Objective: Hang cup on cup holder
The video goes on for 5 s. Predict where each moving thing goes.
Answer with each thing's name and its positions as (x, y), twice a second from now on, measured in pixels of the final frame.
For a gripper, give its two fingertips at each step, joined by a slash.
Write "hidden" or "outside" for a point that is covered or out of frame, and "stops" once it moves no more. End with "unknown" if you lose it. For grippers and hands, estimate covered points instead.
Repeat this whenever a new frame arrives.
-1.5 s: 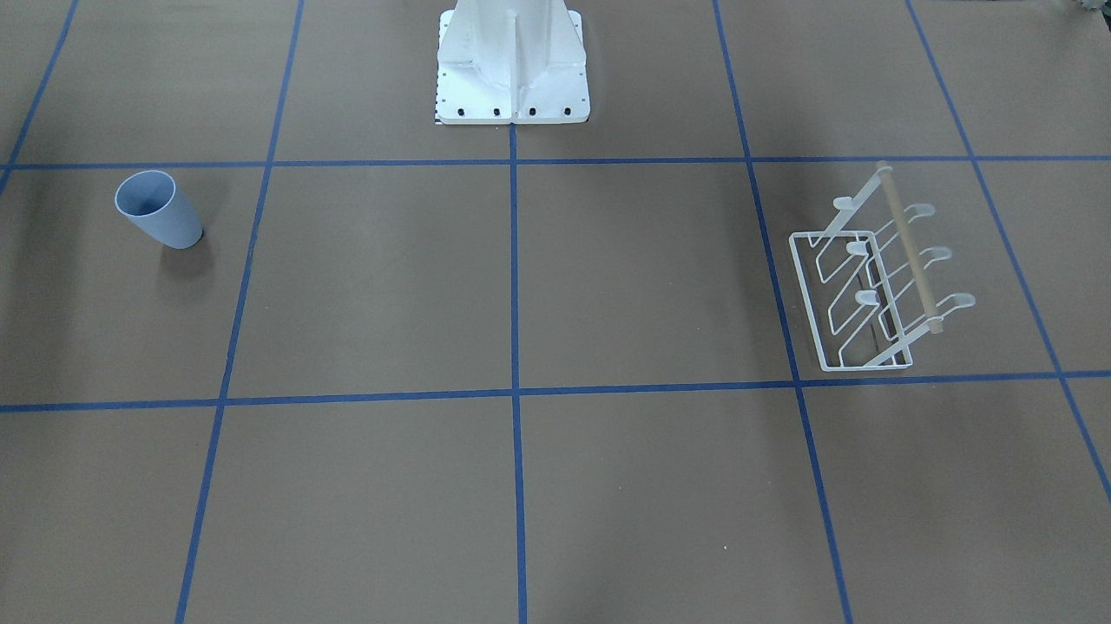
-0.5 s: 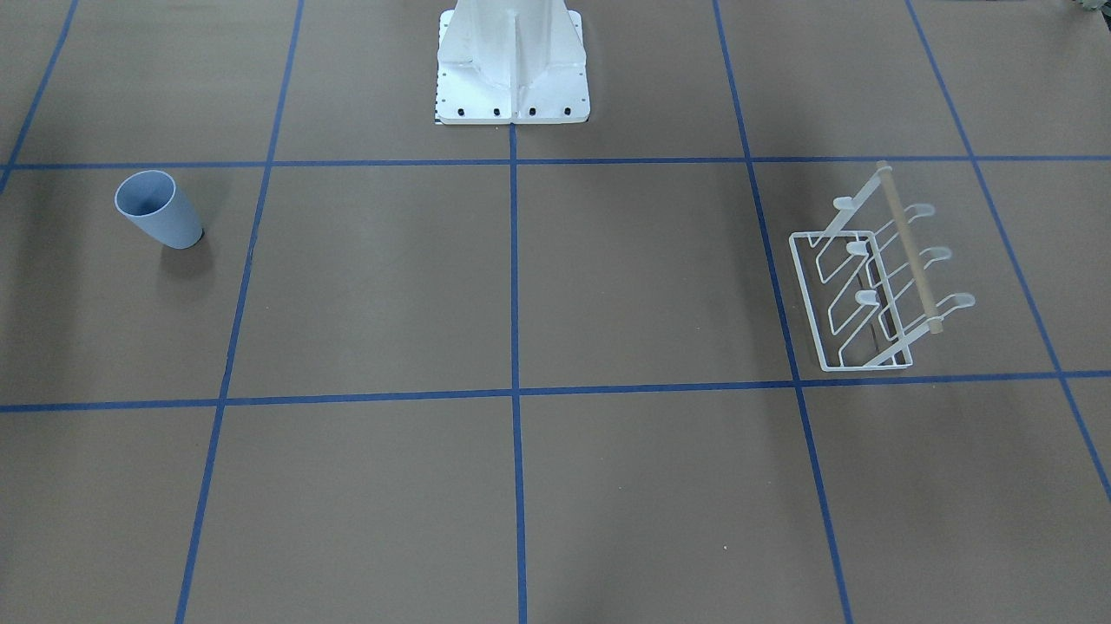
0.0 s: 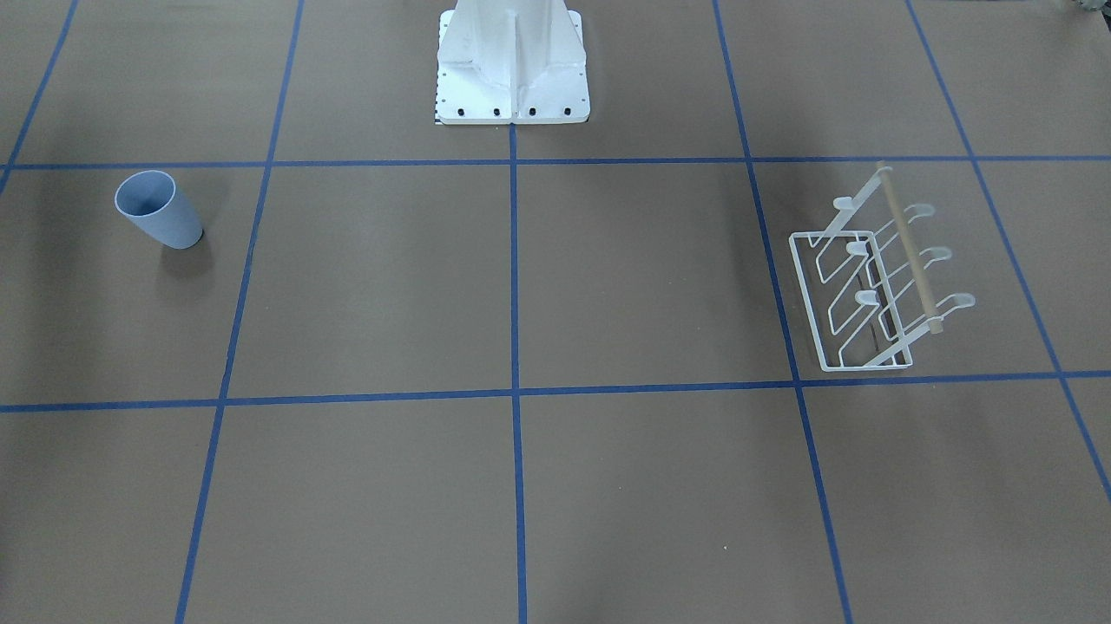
light blue cup: (160, 210) (160, 210) (160, 210) (160, 210) (160, 210) (160, 210) (160, 210) (163, 207) (187, 184) (247, 186) (343, 208)
robot's right gripper: outside (1, 265)/outside (71, 219)/(4, 245) (84, 190)/(18, 204) (131, 187)/(67, 197) (148, 191)/(85, 200) (153, 197)/(92, 205) (152, 204)/(123, 208) (155, 193)/(152, 193) (213, 187)/(210, 189) (319, 223)/(316, 224)

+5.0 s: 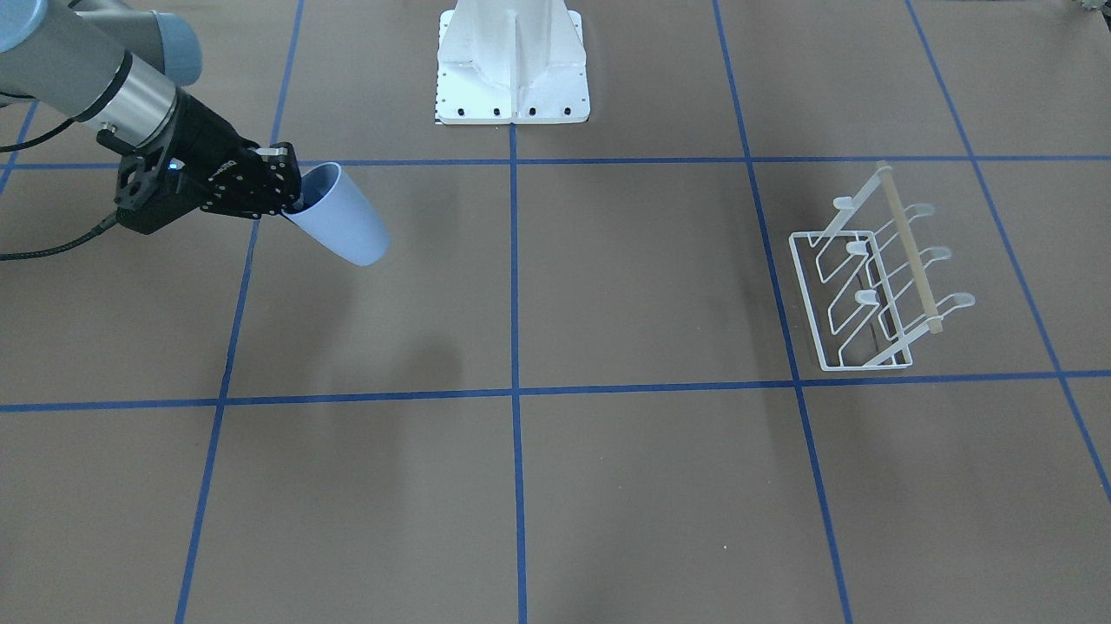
light blue cup: (339, 213) (388, 156) (438, 98) (476, 55) hidden hidden hidden hidden hidden hidden hidden
robot's left gripper: outside outside/(1098, 330) (960, 343)/(939, 333) (770, 257)/(757, 231) (625, 113)/(630, 51) (567, 22)/outside outside outside outside outside outside
robot's right gripper: (309, 221)/(306, 223) (396, 210)/(393, 211) (451, 131)/(449, 134) (470, 59)/(469, 62) outside outside outside stops

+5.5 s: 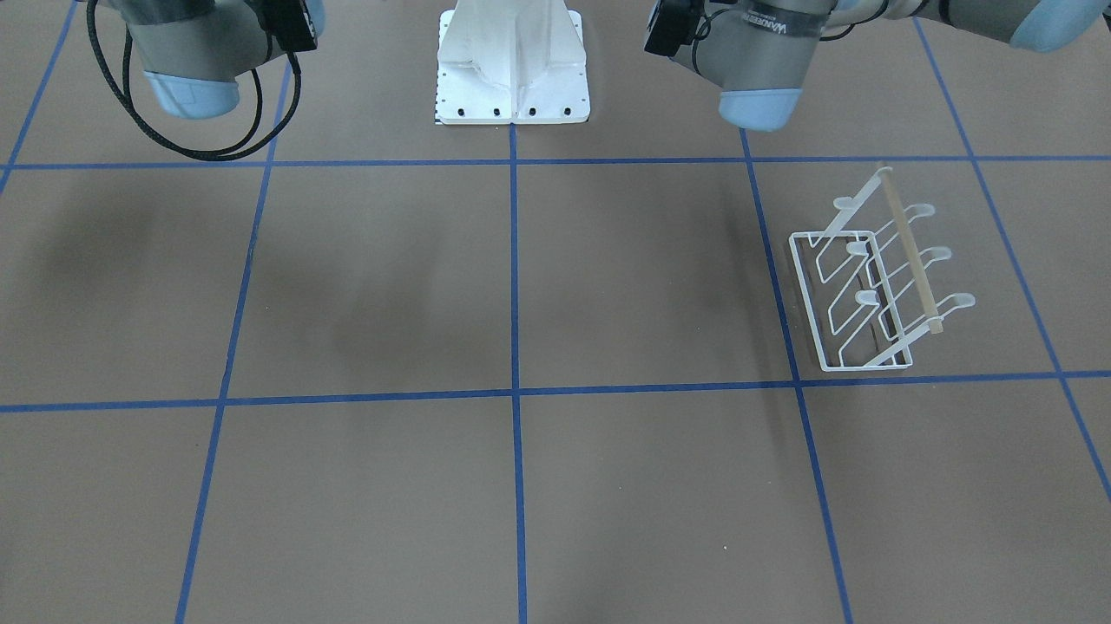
light blue cup: hidden hidden hidden hidden hidden (502, 13) (553, 46) (607, 105) (725, 186) (826, 246) (858, 274)
robot's left gripper: outside outside outside outside outside outside (580, 34)/outside (677, 145)/(637, 102) (805, 208)/(749, 192) (888, 222)/(823, 219) (898, 255)/(836, 256)
robot's right gripper: outside outside outside outside outside/(350, 30) (177, 58)/(187, 147) (53, 203)/(18, 271) outside outside outside outside

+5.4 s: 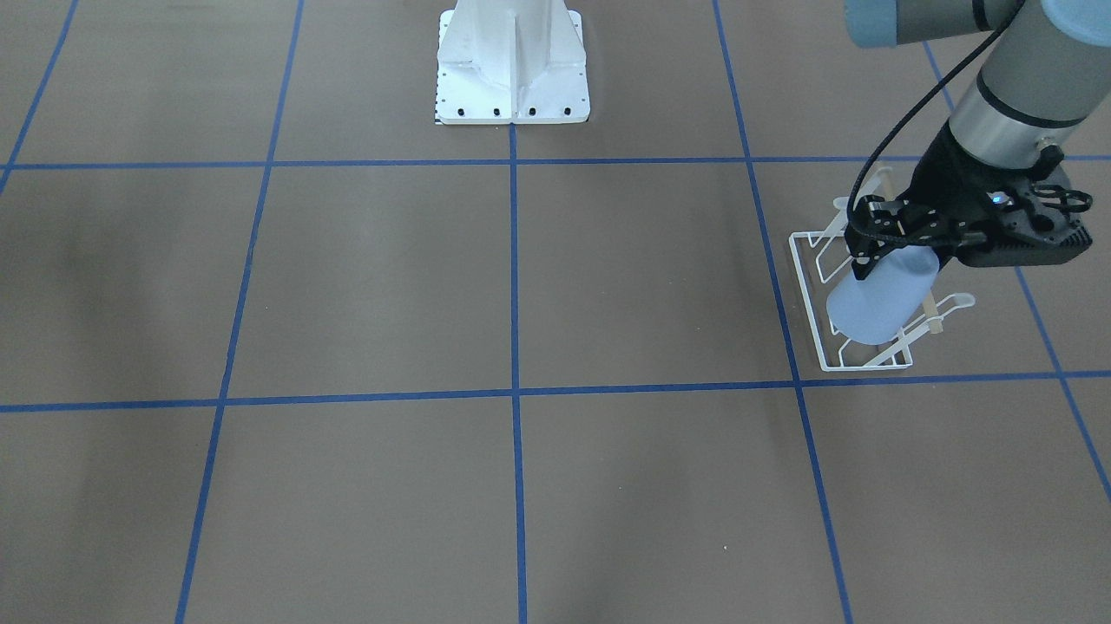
light blue cup: (882, 295) (898, 308) (908, 315) (908, 309) (900, 303) (889, 297) (879, 293) (874, 294) (869, 298) (867, 307) (866, 311)
robot's left gripper: (922, 271)/(860, 273) (949, 293)/(885, 295) (949, 295)/(887, 297) (950, 290)/(889, 292) (944, 276)/(883, 279) (925, 274)/(865, 276) (924, 274)/(865, 275) (916, 274)/(858, 275) (909, 278)/(852, 279) (904, 291)/(849, 292) (909, 294)/(852, 294)

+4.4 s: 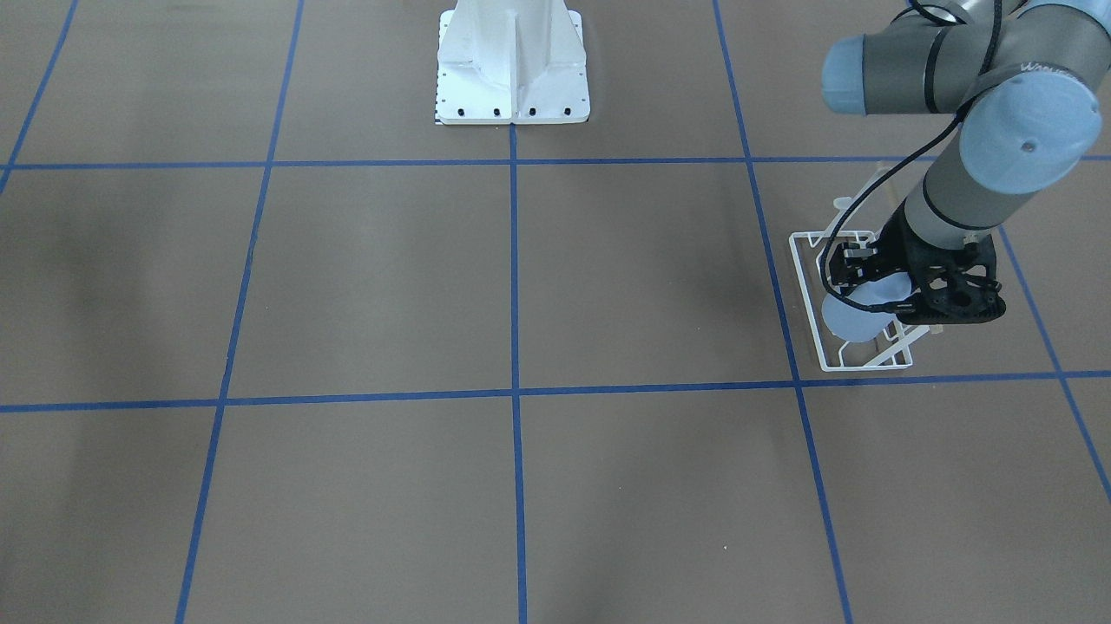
light blue cup: (866, 307) (868, 310) (854, 313) (839, 315) stops
robot's left gripper: (904, 289)/(849, 290) (906, 293)/(850, 294) (935, 295)/(859, 293) (997, 305)/(914, 295) outside/(1030, 287) outside/(1109, 290) outside outside outside stops

